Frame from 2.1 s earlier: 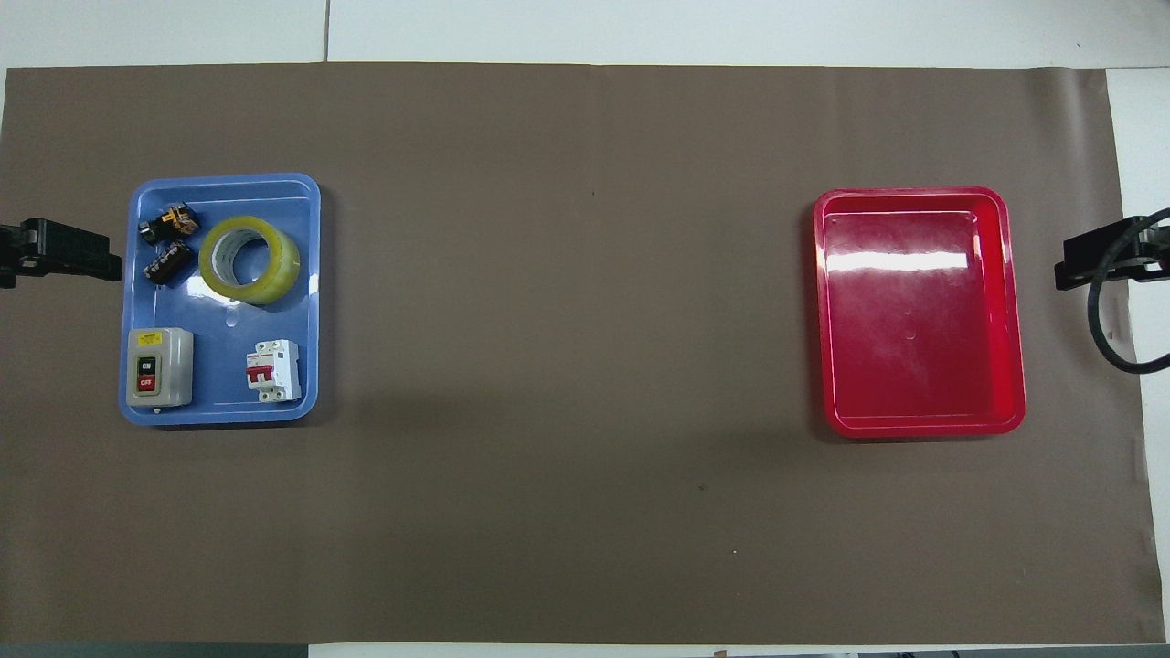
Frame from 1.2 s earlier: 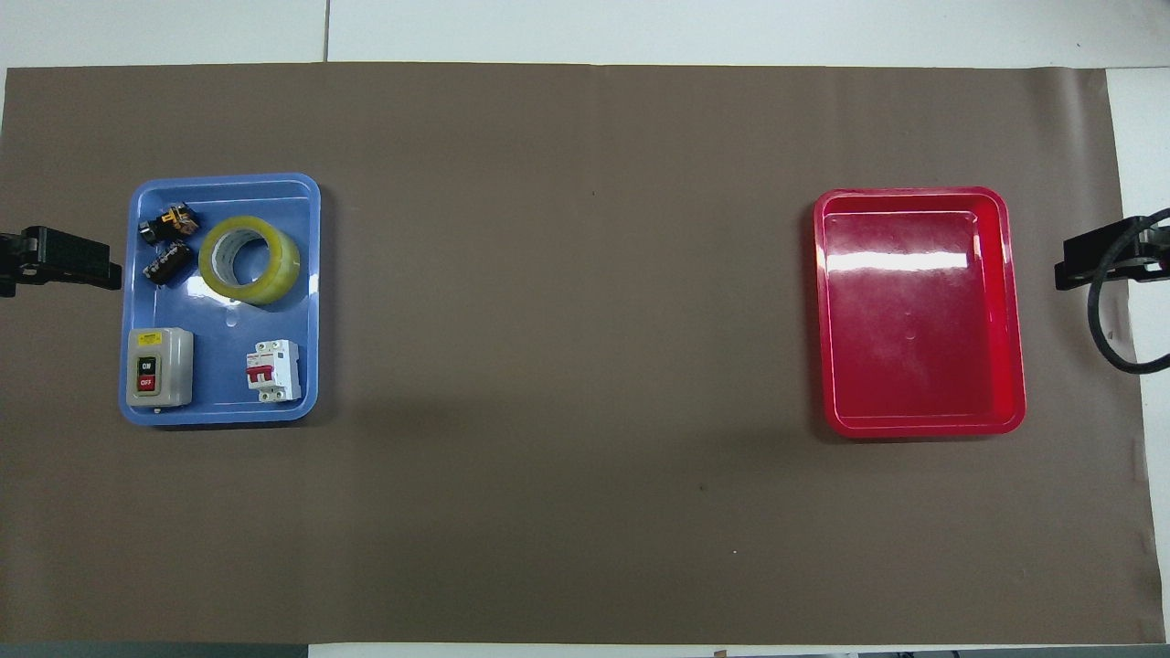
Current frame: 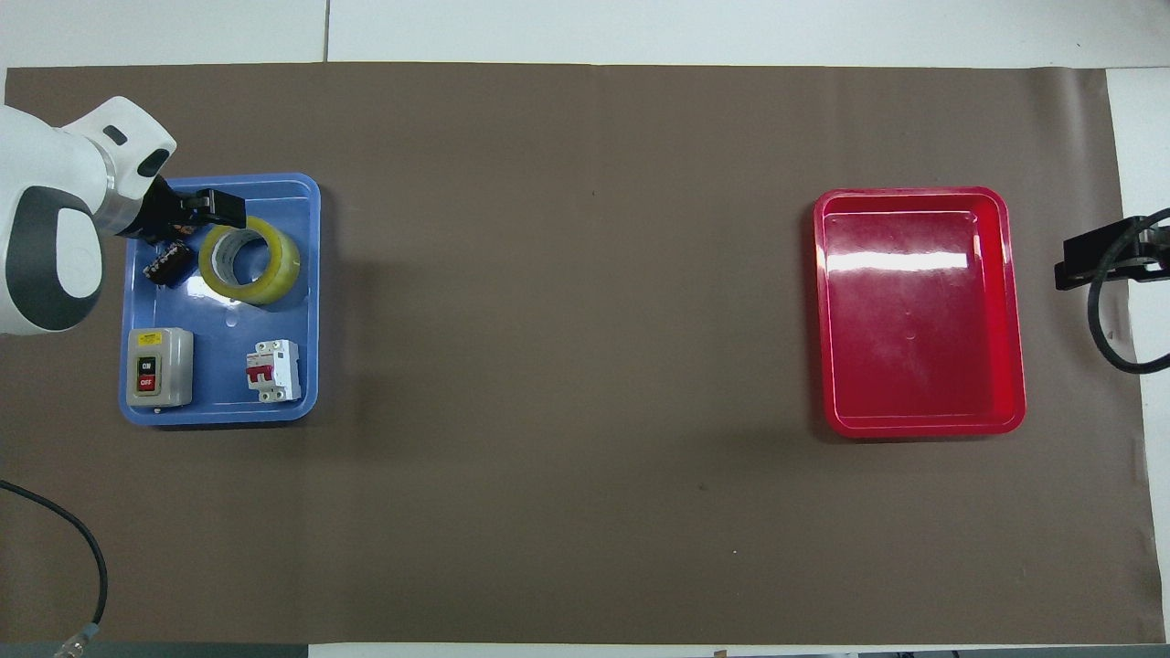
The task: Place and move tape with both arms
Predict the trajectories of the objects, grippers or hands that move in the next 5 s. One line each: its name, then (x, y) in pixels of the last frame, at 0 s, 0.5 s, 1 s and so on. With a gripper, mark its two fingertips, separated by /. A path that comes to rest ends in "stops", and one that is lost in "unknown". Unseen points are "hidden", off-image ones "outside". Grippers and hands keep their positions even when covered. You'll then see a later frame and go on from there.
yellow tape roll: (249, 260) (249, 260) (245, 258) (234, 249) (294, 239) (460, 263) (596, 298) (621, 307) stops
robot's left gripper: (234, 215)/(163, 220) (235, 242)/(169, 244) (241, 254)/(188, 257) (201, 246)/(186, 247) (235, 226)/(219, 229) (446, 263)/(431, 266) (573, 296)/(559, 298) (594, 304)/(572, 308) (567, 270)/(501, 286) (370, 260)/(291, 274) (202, 238)/(112, 252)
robot's right gripper: outside/(1066, 276) outside/(1066, 276) outside/(1066, 276) outside/(1066, 276) outside/(1066, 276) outside/(1066, 276) outside/(1066, 276) outside/(1066, 277) (1158, 268)/(1046, 265) (1031, 275)/(923, 280) (787, 258)/(703, 262)

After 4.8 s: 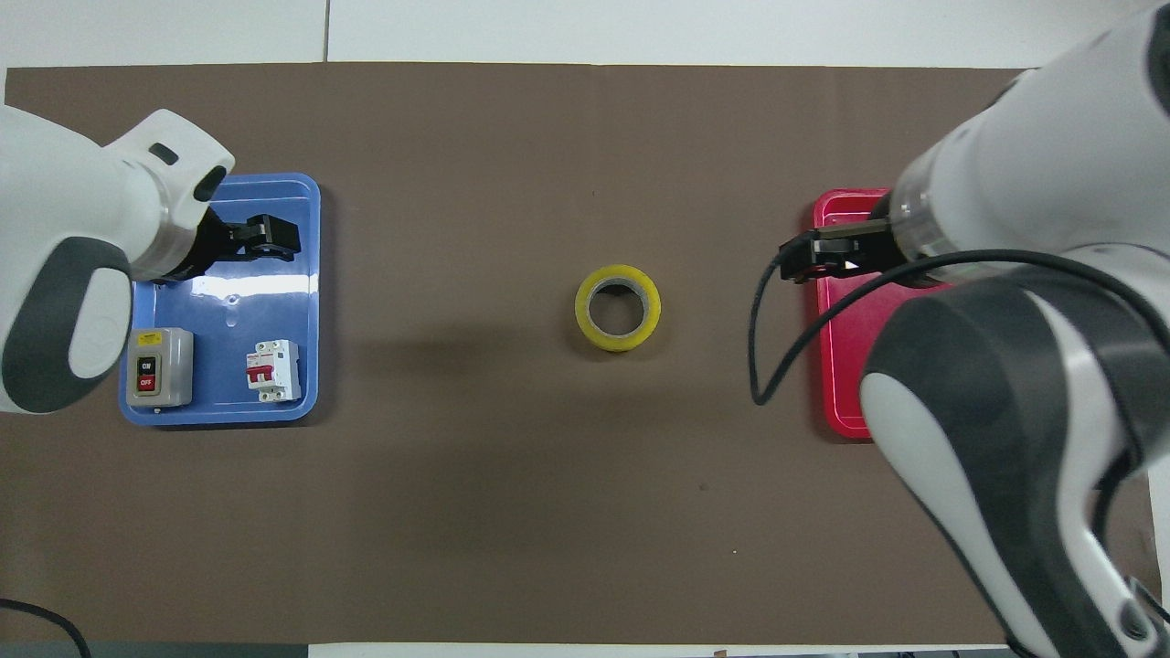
yellow tape roll: (618, 307) (618, 307) (618, 307) (618, 307) (618, 307) (629, 305) (767, 239) (867, 268) (925, 299) (917, 316) (914, 317)
robot's left gripper: (275, 246)/(192, 261) (133, 236)/(36, 248) (131, 275)/(32, 283) stops
robot's right gripper: (883, 263)/(787, 269) (745, 268)/(670, 271) (693, 291)/(628, 299) (689, 298)/(627, 306) (675, 301)/(635, 307) (670, 300)/(656, 302) (809, 238)/(792, 239) (959, 251)/(943, 254) (955, 296)/(940, 300) (952, 308)/(937, 312) (951, 308)/(937, 311)

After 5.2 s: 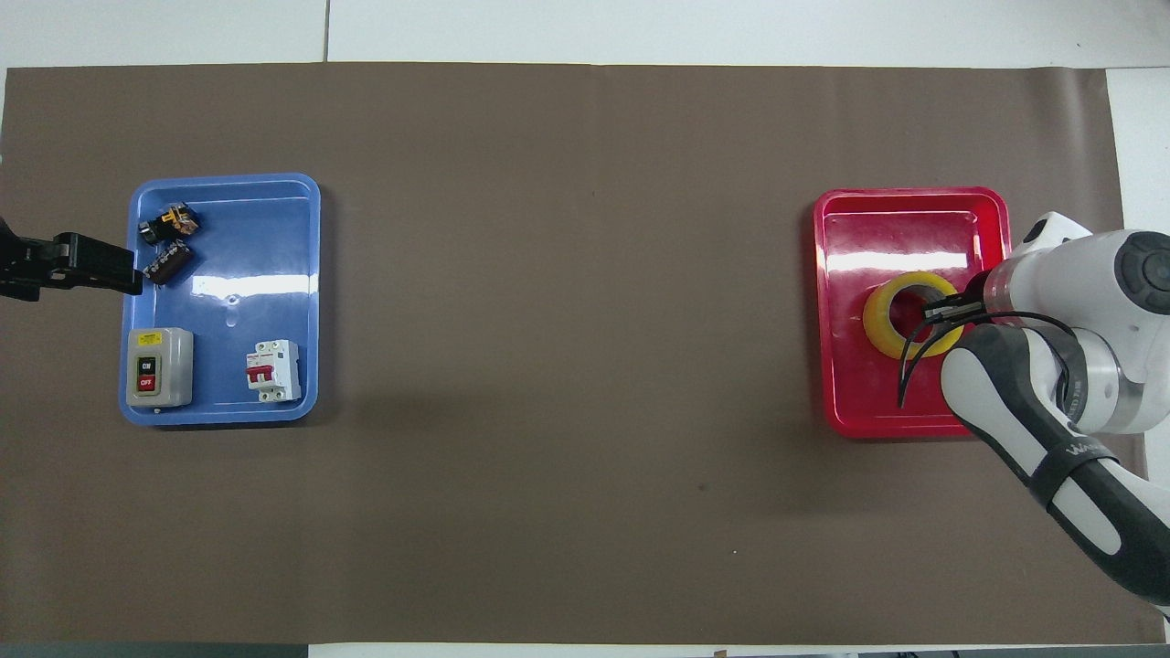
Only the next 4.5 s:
robot's right gripper: (949, 307)/(934, 310) (965, 294)/(928, 301) (1014, 243)/(931, 245) (1167, 249)/(1054, 237) outside/(1114, 253) outside/(1085, 263) outside/(1084, 265) outside/(1082, 272) outside/(1069, 278) outside/(1066, 279)

